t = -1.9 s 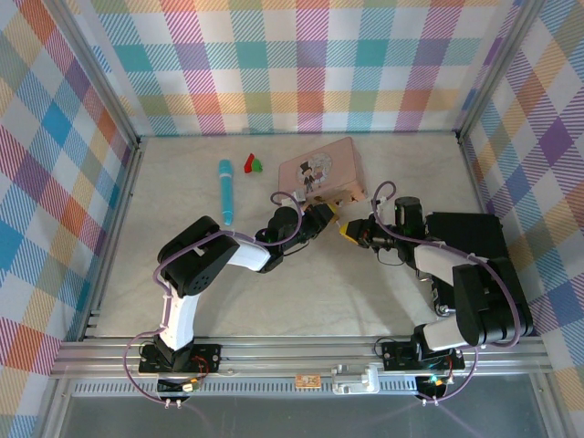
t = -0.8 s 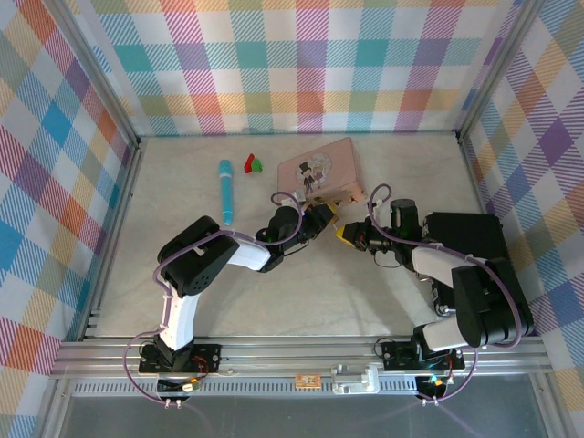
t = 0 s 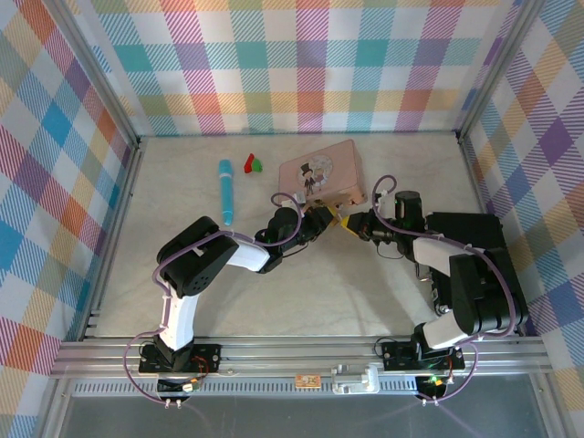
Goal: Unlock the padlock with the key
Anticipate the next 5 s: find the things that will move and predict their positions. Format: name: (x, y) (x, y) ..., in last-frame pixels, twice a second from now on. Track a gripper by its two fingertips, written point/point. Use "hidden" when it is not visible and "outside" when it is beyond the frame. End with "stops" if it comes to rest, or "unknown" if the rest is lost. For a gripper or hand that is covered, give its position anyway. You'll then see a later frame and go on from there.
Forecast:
pink tin box: (322, 175) (322, 184) (319, 187) (317, 187) (316, 183) stops
small metal key: (341, 219) (349, 216) (349, 213) (349, 207) (346, 199) (342, 197) (338, 196) stops
robot's left gripper: (334, 214)/(335, 213) (329, 212)/(331, 211) (330, 219)/(332, 218) (329, 223)/(331, 222) (334, 223)/(341, 220) (317, 214)/(327, 207) (326, 196)/(334, 189) (331, 191)/(331, 190) (330, 188)/(331, 188) (336, 186)/(336, 186) (337, 186)/(337, 186)
robot's right gripper: (342, 224)/(343, 224) (351, 221)/(351, 221) (353, 220)/(353, 220) (348, 208)/(348, 208) (345, 200)/(346, 200) (347, 201)/(348, 201) (338, 203)/(338, 203) (336, 200)/(336, 200) (341, 194)/(345, 197) (338, 201)/(340, 201) (335, 200)/(336, 200)

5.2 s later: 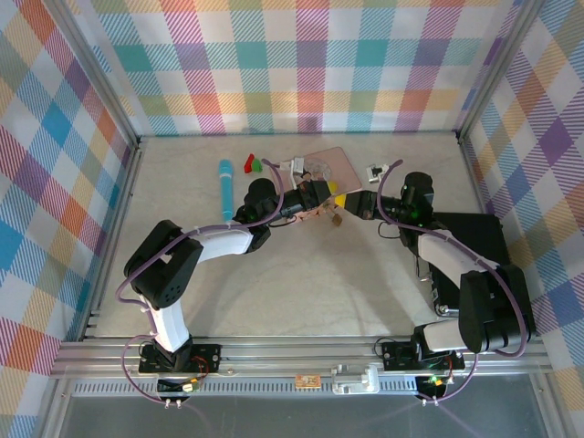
pink tin box: (316, 183) (316, 183) (316, 183) (316, 183) (317, 183) (317, 181) (308, 182) (316, 169) stops
small brass padlock: (337, 220) (337, 220) (337, 220) hidden hidden hidden hidden (336, 203) stops
small metal key: (334, 198) (345, 209) (362, 215) (370, 215) (373, 215) (371, 218) (363, 225) (352, 225) (347, 216) stops
robot's left gripper: (337, 185)/(337, 185) (311, 193)/(322, 186) (317, 227)/(336, 220) (323, 218)/(343, 212) (331, 217)/(348, 213) (335, 214)/(338, 213) (326, 218)/(328, 216) (335, 205)/(336, 204) stops
robot's right gripper: (336, 200)/(336, 200) (345, 212)/(345, 212) (366, 224)/(366, 224) (375, 222)/(375, 222) (376, 220)/(376, 221) (375, 222)/(376, 222) (365, 230)/(365, 230) (353, 231)/(353, 231) (350, 219)/(350, 219) stops

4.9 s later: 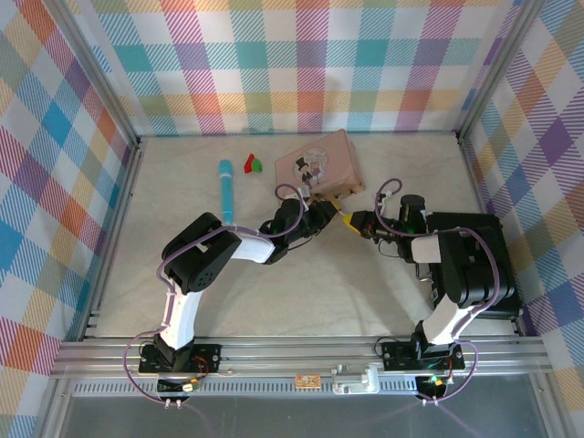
pink tin box: (320, 168) (320, 168) (320, 168) (321, 168) (321, 169) (322, 172) (324, 176) stops

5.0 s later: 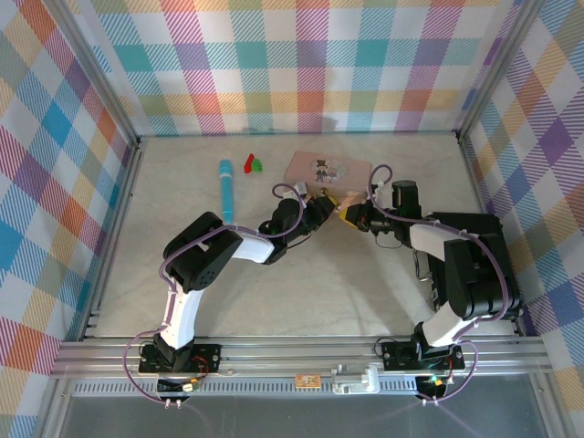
robot's right gripper: (340, 216)/(340, 216) (341, 220)/(342, 220) (338, 215)/(338, 215) (342, 220)/(343, 220) (345, 221)/(345, 221) (343, 228)/(344, 228) (344, 228)/(345, 228) (343, 228)/(343, 228) (342, 224)/(342, 224) (339, 223)/(339, 223) (339, 220)/(339, 220)

